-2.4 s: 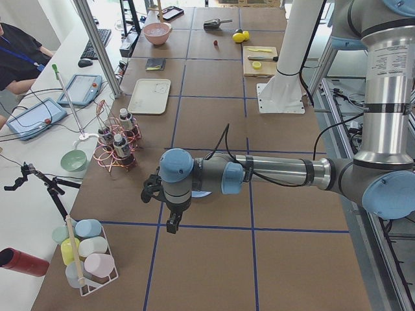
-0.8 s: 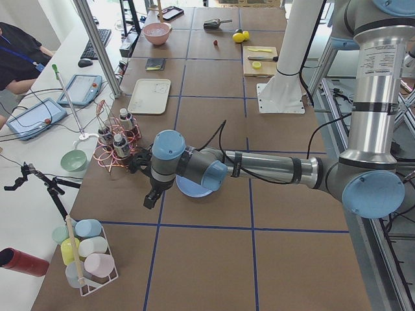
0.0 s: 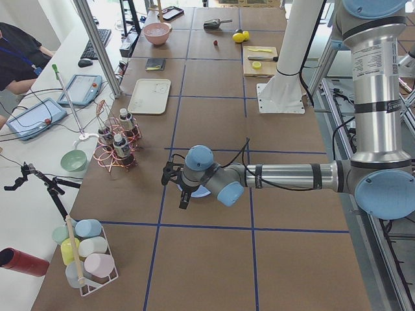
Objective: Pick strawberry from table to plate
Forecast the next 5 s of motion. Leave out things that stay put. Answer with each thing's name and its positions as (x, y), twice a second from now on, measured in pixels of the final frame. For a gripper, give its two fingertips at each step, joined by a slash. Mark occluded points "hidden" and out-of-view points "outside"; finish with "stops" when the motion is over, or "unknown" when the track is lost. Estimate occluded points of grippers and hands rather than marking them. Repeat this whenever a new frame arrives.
blue plate: (197, 181) (197, 180) (198, 179) (198, 178) (198, 177) (199, 176) (199, 166) (197, 146) (196, 125) (196, 112) (196, 100)
left gripper: (182, 209)/(185, 204) (187, 207)/(189, 203) (193, 205)/(194, 201) (195, 203)/(197, 200) (196, 202)/(197, 199) (196, 201)/(198, 198) (195, 191)/(197, 188) (192, 169)/(194, 166) (190, 147)/(191, 144) (195, 131)/(196, 128) (200, 115)/(201, 112)

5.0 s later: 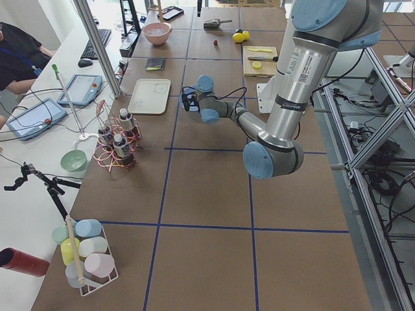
blue plate: (196, 99) (200, 97) (205, 96) stops
left gripper: (200, 114)/(201, 111) (206, 111)/(206, 109) (211, 108)/(211, 106) (212, 105)/(213, 103) (206, 103)/(209, 101) (197, 100)/(200, 99) (195, 100)/(198, 99) (195, 100)/(198, 99) (195, 100)/(198, 99) (195, 100)/(198, 99) (192, 103)/(195, 102)
right gripper: (198, 17)/(200, 16) (199, 18)/(200, 17) (199, 19)/(200, 18) (200, 23)/(201, 22) (204, 31)/(205, 30) (211, 39)/(212, 38) (213, 41)/(214, 40) stops

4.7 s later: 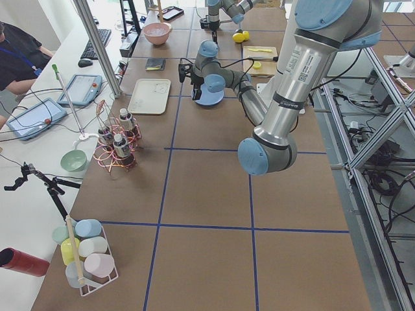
red strawberry: (215, 43) (213, 40) (210, 38) (206, 38) (206, 53) (208, 72) (210, 86) (208, 91) stops
left gripper: (195, 100)/(198, 99) (190, 106)/(193, 105) (186, 112)/(189, 110) (178, 124)/(181, 121) (163, 146)/(166, 143) (155, 164)/(158, 160) (152, 173)/(156, 169) (152, 175)/(156, 171) stops
right gripper: (215, 43)/(216, 41) (212, 41)/(213, 39) (210, 39)/(211, 37) (205, 40)/(206, 38) (205, 54)/(207, 53) (207, 73)/(209, 71) (208, 88)/(210, 86) (207, 93)/(208, 90) (207, 94)/(208, 92) (207, 93)/(208, 90) (206, 90)/(207, 88)

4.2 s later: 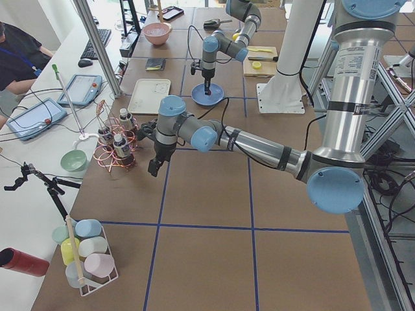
left gripper: (152, 176)/(156, 172) (152, 177)/(155, 173) (151, 178)/(155, 174) (150, 178)/(154, 174) (145, 186)/(149, 182) (150, 200)/(154, 196) (157, 216)/(160, 211) (163, 227)/(166, 223) (169, 231)/(171, 226) stops
right gripper: (207, 95)/(208, 92) (206, 92)/(208, 89) (206, 90)/(207, 87) (206, 87)/(207, 84) (201, 53)/(202, 51) (200, 35)/(201, 34) (199, 22)/(200, 20) (198, 12)/(200, 11) outside outside outside

